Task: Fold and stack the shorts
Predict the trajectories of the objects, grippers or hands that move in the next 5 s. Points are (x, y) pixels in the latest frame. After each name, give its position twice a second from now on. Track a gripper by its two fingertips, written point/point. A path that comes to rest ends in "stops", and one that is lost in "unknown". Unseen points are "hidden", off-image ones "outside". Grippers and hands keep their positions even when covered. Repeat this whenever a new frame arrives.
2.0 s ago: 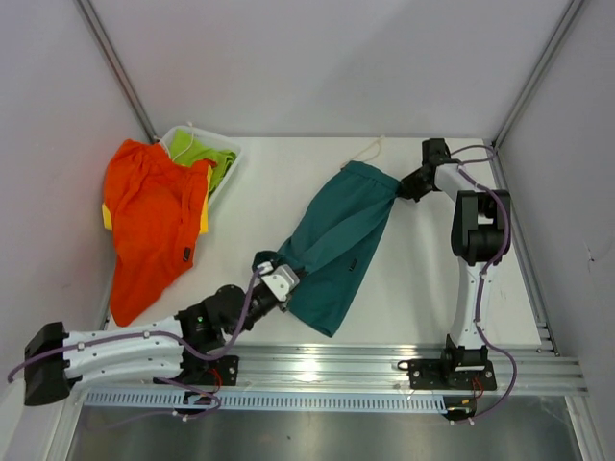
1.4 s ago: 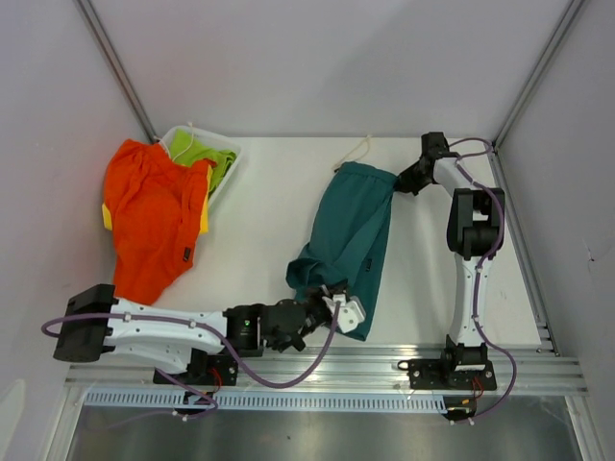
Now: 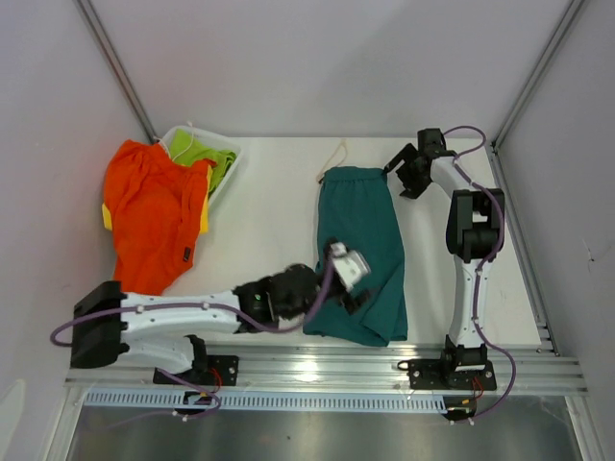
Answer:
teal shorts: (357, 259) (357, 259) (357, 259) (357, 259) (357, 259) (357, 259) (357, 259) (357, 259) (357, 259) (356, 258) (344, 257)
robot's left gripper: (359, 255)/(379, 288) (307, 191)/(337, 202) (324, 187)/(350, 194) (309, 192)/(334, 194) (317, 189)/(339, 189) (322, 190)/(338, 189) (323, 190)/(336, 189) (325, 189)/(335, 188) (322, 189)/(336, 187) (329, 188)/(335, 187) (311, 189)/(311, 189)
robot's right gripper: (385, 176)/(401, 194) (390, 191)/(413, 204) (378, 258)/(402, 261) (368, 291)/(389, 290) (361, 316)/(379, 313) (369, 328)/(383, 325) (378, 320)/(378, 320) (399, 323)/(399, 323) (402, 322)/(402, 322) (400, 333)/(400, 333) (400, 326)/(400, 326)

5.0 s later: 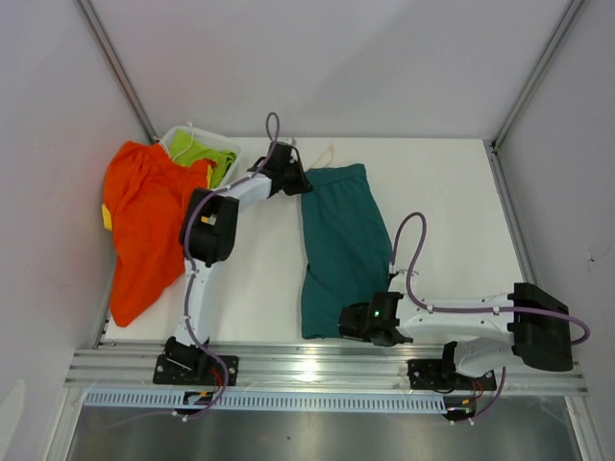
teal shorts: (344, 256) (312, 248) (313, 250) (315, 255) (319, 267) (327, 281) (335, 294) (333, 291) (342, 286) stops
robot's left gripper: (311, 189)/(311, 189) (267, 180)/(267, 180) (265, 185)/(265, 185) (262, 195)/(262, 195) (257, 203)/(257, 203) (258, 218)/(258, 218) (234, 256)/(255, 244) (228, 262)/(252, 246) (234, 258)/(256, 242) (236, 257)/(255, 239) (238, 253)/(256, 236)
robot's right gripper: (400, 326)/(400, 326) (383, 298)/(400, 304) (362, 295)/(384, 304) (357, 301)/(376, 308) (372, 290)/(372, 290) (386, 269)/(387, 270) (347, 285)/(349, 286) (347, 280)/(349, 280) (359, 273)/(361, 273) (334, 231)/(341, 232) (284, 225)/(291, 226)

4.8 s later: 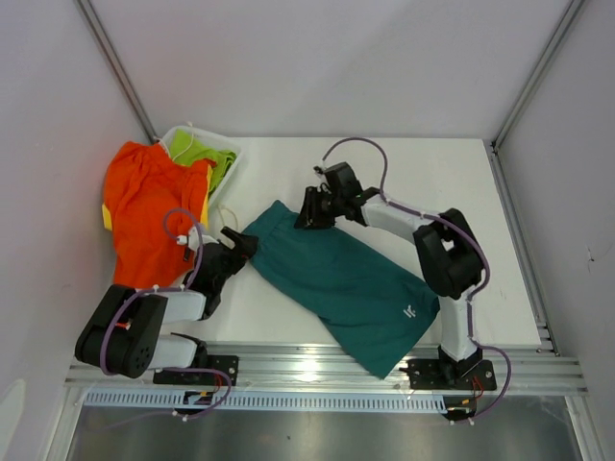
teal shorts: (343, 286) (343, 287) (342, 288) (341, 288) (338, 290) (335, 292) (332, 291) (329, 287) (323, 276) stops
robot's left gripper: (238, 255)/(255, 237) (239, 252)/(256, 235) (240, 251)/(257, 233) (247, 242)/(262, 225) (255, 237)/(260, 233) (250, 233)/(254, 231) (245, 240)/(249, 237) (237, 237)/(242, 234) (229, 229)/(234, 226) stops
robot's right gripper: (296, 226)/(304, 227) (274, 207)/(280, 209) (270, 209)/(276, 211) (269, 209)/(275, 211) (265, 214)/(271, 216) (276, 212)/(288, 215) (317, 272)/(328, 274) (318, 300)/(331, 299) (360, 322)/(378, 321) (372, 348)/(390, 348) (360, 348)/(373, 348)

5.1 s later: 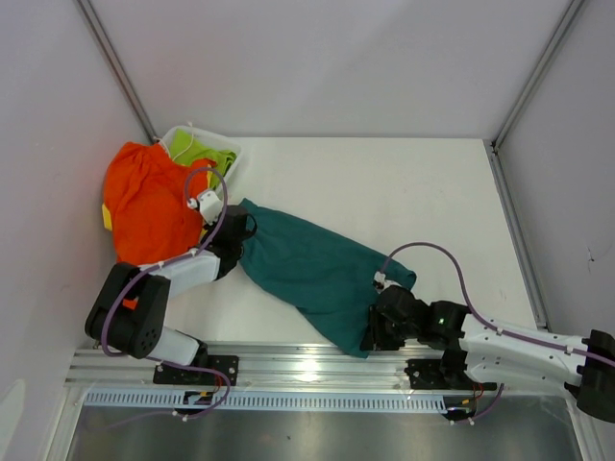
teal shorts: (323, 274) (321, 272) (319, 270) (318, 269) (315, 271) (313, 274) (314, 277) (316, 282) (315, 279) (304, 260) (314, 259)
robot's left gripper: (231, 226)/(235, 223) (238, 213)/(243, 210) (236, 212)/(240, 209) (232, 216)/(237, 213) (227, 210)/(231, 208) (233, 210)/(238, 208) (242, 217)/(248, 216) (243, 219)/(249, 218) (246, 219)/(252, 219) (251, 217)/(257, 218) (273, 218)/(279, 220)
robot's right gripper: (361, 347)/(366, 347) (369, 368)/(369, 368) (361, 356)/(376, 353) (342, 296)/(342, 296) (294, 289)/(294, 289) (285, 299)/(285, 299) (286, 276)/(288, 276) (326, 293)/(327, 294) (333, 299)/(334, 299) (309, 259)/(310, 259) (311, 245)/(312, 246)

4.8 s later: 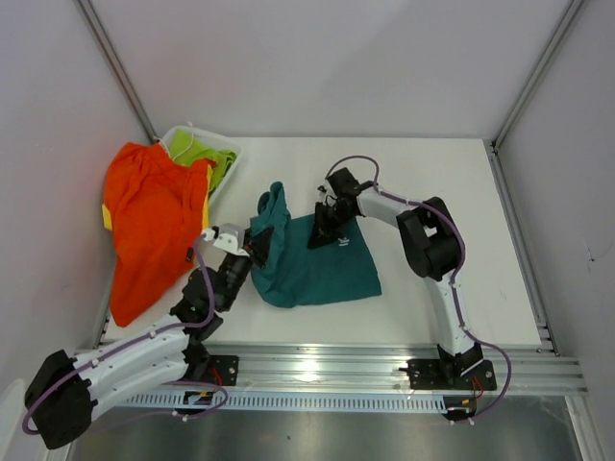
teal shorts: (313, 257) (315, 260) (315, 261) (318, 261) (320, 262) (322, 264) (323, 266) (323, 269) (324, 270) stops
robot's left gripper: (265, 223)/(271, 225) (269, 216)/(275, 218) (265, 216)/(271, 218) (270, 219)/(277, 221) (285, 223)/(292, 226) (320, 229)/(326, 232) (340, 240)/(345, 243) (352, 255)/(357, 259) (348, 255)/(375, 274) (346, 240)/(379, 264) (320, 240)/(348, 260)
robot's right gripper: (309, 247)/(310, 248) (323, 226)/(325, 226) (376, 265)/(388, 269) (374, 273)/(386, 277) (369, 277)/(370, 277) (364, 281)/(364, 281) (362, 281)/(363, 281) (363, 280)/(364, 280) (365, 279)/(366, 279) (363, 275)/(370, 278) (383, 263)/(399, 271)

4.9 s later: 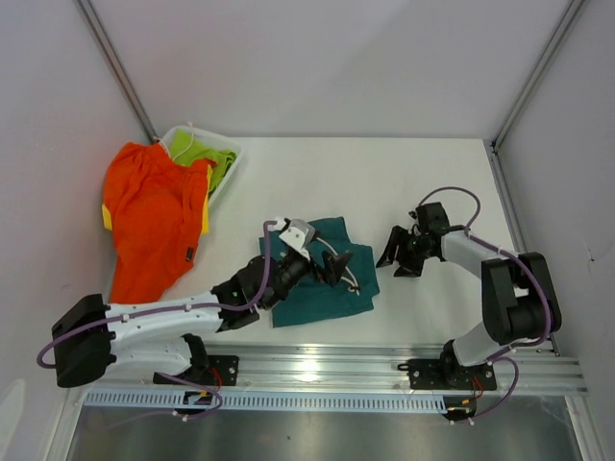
teal shorts: (320, 273) (320, 273) (316, 273) (307, 274) (306, 271) (322, 255) (395, 224) (441, 199) (471, 179) (469, 169) (469, 168)
robot's left gripper: (322, 232)/(351, 252) (300, 250)/(328, 262) (279, 256)/(307, 261) (276, 285)/(303, 287) (281, 282)/(307, 284) (277, 272)/(303, 277) stops
robot's right gripper: (377, 266)/(393, 273) (363, 250)/(386, 259) (354, 267)/(374, 277) (332, 270)/(346, 276) (325, 278)/(331, 279) (347, 259)/(349, 261) (413, 246)/(415, 249) (461, 233)/(460, 236) (467, 192)/(466, 195) (466, 176)/(463, 197) (472, 176)/(472, 197)

